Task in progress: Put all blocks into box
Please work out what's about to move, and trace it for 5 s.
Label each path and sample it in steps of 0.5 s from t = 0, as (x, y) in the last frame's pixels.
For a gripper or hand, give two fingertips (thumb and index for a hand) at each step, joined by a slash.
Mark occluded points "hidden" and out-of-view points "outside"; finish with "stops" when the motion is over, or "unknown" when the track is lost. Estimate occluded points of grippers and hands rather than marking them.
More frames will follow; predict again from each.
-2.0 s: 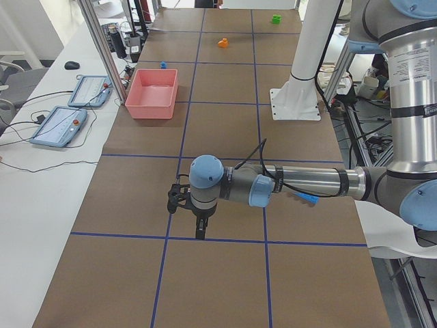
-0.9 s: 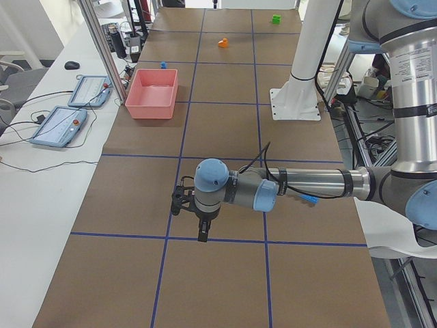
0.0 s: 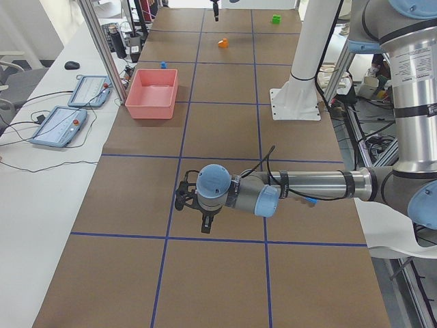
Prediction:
orange block: (223, 43) (223, 43) (223, 43) (222, 43) (215, 44) (208, 45) (190, 48) (171, 54) (158, 64) (157, 80) (164, 99)
purple block: hidden hidden hidden hidden hidden (213, 181) (213, 181) (213, 181) (213, 180) (212, 174) (206, 152)
hand on the left: outside outside outside outside outside (41, 22)/(42, 28) (30, 22)/(30, 29) (23, 20)/(23, 27) (27, 16)/(26, 22) (35, 12)/(34, 18) (40, 8)/(38, 16)
hand on the right: outside outside outside (95, 6)/(96, 9) (87, 8)/(88, 12) (78, 10)/(80, 15) (72, 10)/(75, 15) (72, 8)/(75, 14) (77, 7)/(80, 12) outside outside
robot's left gripper: (206, 226)/(211, 202) (206, 226)/(211, 202) (205, 225)/(210, 202) (205, 224)/(210, 200) (203, 209)/(204, 186) (204, 193)/(205, 173) (217, 183)/(214, 165) (223, 182)/(218, 167) (222, 187)/(217, 174) (218, 180)/(216, 174) (214, 154)/(212, 148)
robot's right gripper: (217, 23)/(216, 19) (218, 39)/(220, 33) (220, 44)/(222, 37) (219, 48)/(223, 41) (221, 49)/(222, 46) (209, 48)/(211, 46) (191, 48)/(193, 46) (169, 56)/(172, 54) (154, 64)/(158, 62) (154, 79)/(158, 77) (156, 84)/(163, 79)

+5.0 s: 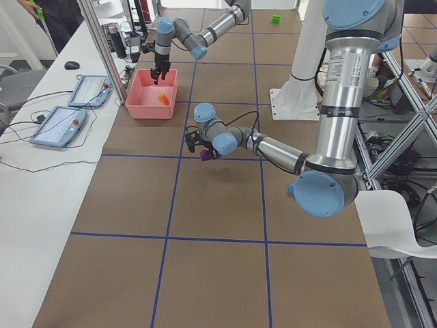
purple block: (208, 154) (187, 109) hidden hidden hidden hidden hidden hidden hidden hidden hidden
small blue block: hidden (163, 66) hidden hidden hidden hidden hidden hidden (156, 75) (155, 85) (154, 95)
hand on the left: (40, 8)/(38, 16) outside outside outside (32, 32)/(28, 38) (41, 33)/(37, 39) (53, 34)/(50, 41) (57, 42)/(54, 49) (60, 47)/(57, 54) stops
hand on the right: outside (76, 8)/(80, 12) (77, 10)/(80, 15) (77, 13)/(81, 17) (77, 16)/(81, 20) (73, 14)/(77, 19) (67, 11)/(70, 16) (61, 12)/(64, 17) (56, 14)/(59, 19) (53, 17)/(56, 22) (50, 20)/(54, 25)
robot's left gripper: (214, 156)/(212, 151) (192, 110)/(190, 106) (165, 95)/(163, 90) (152, 96)/(150, 91) (152, 93)/(148, 80) (158, 89)/(154, 75) (169, 99)/(166, 85) (191, 119)/(189, 104) (218, 147)/(219, 131) (248, 173)/(252, 158) (278, 185)/(285, 171)
robot's right gripper: (156, 84)/(163, 80) (157, 71)/(166, 66) (158, 65)/(165, 59) (158, 65)/(165, 58) (160, 68)/(166, 61) (161, 72)/(167, 65) (159, 66)/(161, 63) (151, 60)/(155, 58) (151, 78)/(155, 76) (152, 84)/(159, 81) (146, 74)/(156, 70)

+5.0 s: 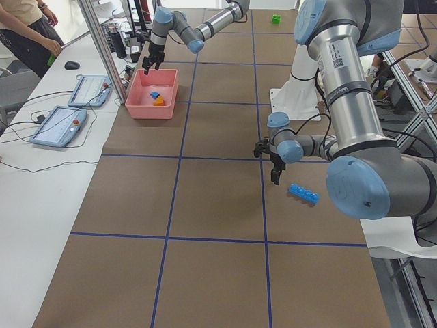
long blue block: (303, 193) (303, 193) (303, 193) (303, 193) (303, 193) (280, 169) (258, 144) (233, 120) (199, 97) (177, 87) (166, 93)
hand on the left: (61, 49)/(57, 56) (64, 60)/(67, 60) (68, 68)/(74, 63) (71, 68)/(78, 63) stops
hand on the right: (50, 20)/(54, 25) (47, 19)/(52, 24) (45, 18)/(49, 23) (44, 18)/(48, 23) (43, 17)/(46, 23) (44, 17)/(47, 22) (44, 17)/(47, 22) (44, 16)/(48, 22) (44, 16)/(48, 22) (50, 18)/(54, 23) (61, 23)/(66, 24)
robot's left gripper: (277, 184)/(283, 171) (298, 193)/(305, 180) (303, 195)/(310, 183) (304, 197)/(310, 185) (304, 197)/(309, 188) (300, 184)/(301, 179) (273, 154)/(273, 148) (237, 124)/(238, 119) (204, 103)/(204, 98) (169, 85)/(170, 80) (149, 86)/(150, 81)
robot's right gripper: (146, 74)/(156, 70) (149, 66)/(159, 62) (150, 63)/(160, 60) (151, 63)/(160, 60) (151, 63)/(160, 59) (151, 57)/(160, 53) (169, 38)/(175, 35) (196, 26)/(199, 21) (226, 19)/(229, 14) (249, 19)/(252, 13) (260, 18)/(264, 13)

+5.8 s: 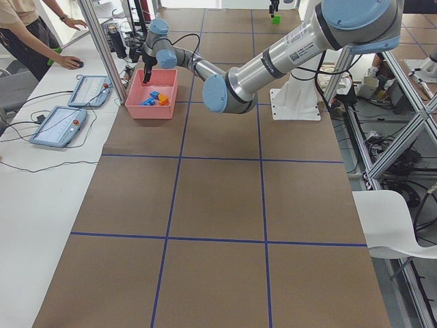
green block: (276, 19) (276, 19) (276, 19) (276, 19) (276, 19) (268, 18) (249, 16) (219, 21) (186, 29) (168, 51) (158, 71)
hand on the left: (72, 68)/(81, 64) (71, 68)/(79, 64) (71, 68)/(78, 64) (64, 60)/(68, 59) (56, 48)/(56, 52) (51, 44)/(48, 51) (48, 50)/(46, 57) (56, 51)/(58, 54) (66, 51)/(74, 49) stops
hand on the right: (79, 30)/(87, 27) (68, 29)/(75, 30) (57, 29)/(62, 33) (56, 27)/(61, 32) (59, 25)/(63, 29) (60, 24)/(64, 29) (59, 25)/(63, 30) (66, 20)/(72, 22) (76, 13)/(84, 13) (77, 16)/(83, 18) (77, 18)/(82, 21)
robot's left gripper: (145, 83)/(146, 70) (156, 94)/(159, 81) (168, 122)/(176, 110) (175, 147)/(184, 134) (178, 158)/(188, 145) (184, 173)/(195, 159) (192, 191)/(204, 174) (193, 213)/(202, 192) (193, 224)/(201, 201) stops
robot's right gripper: (273, 19)/(277, 14) (274, 20)/(278, 15) (274, 21)/(278, 16) (273, 21)/(277, 17) (273, 23)/(276, 20) (273, 23)/(275, 22) (254, 20)/(255, 18) (211, 16)/(212, 14) (185, 32)/(186, 30) (162, 52)/(164, 50) (154, 73)/(156, 70)

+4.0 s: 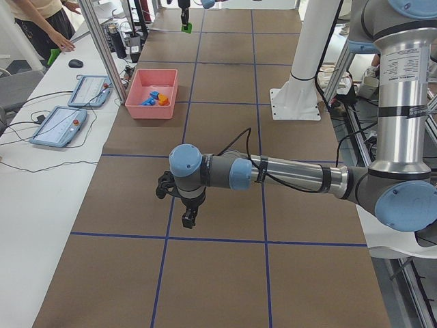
green block: (186, 28) (168, 50) (158, 70) (164, 85) (167, 91) stops
hand on the right: (76, 13)/(84, 12) (77, 16)/(83, 18) stops
robot's left gripper: (193, 224)/(201, 201) (193, 224)/(201, 201) (193, 223)/(201, 201) (193, 223)/(201, 201) (193, 225)/(202, 203) (193, 234)/(202, 210) (195, 240)/(203, 216) (196, 238)/(201, 213) (195, 238)/(200, 213) (195, 238)/(200, 214) (200, 243)/(204, 218)
robot's right gripper: (186, 31)/(187, 29) (163, 51)/(164, 49) (154, 73)/(156, 70) (158, 73)/(163, 66) (175, 42)/(179, 38) (207, 20)/(209, 16) (221, 15)/(222, 11) (218, 13)/(219, 8) (219, 7)/(218, 2) stops

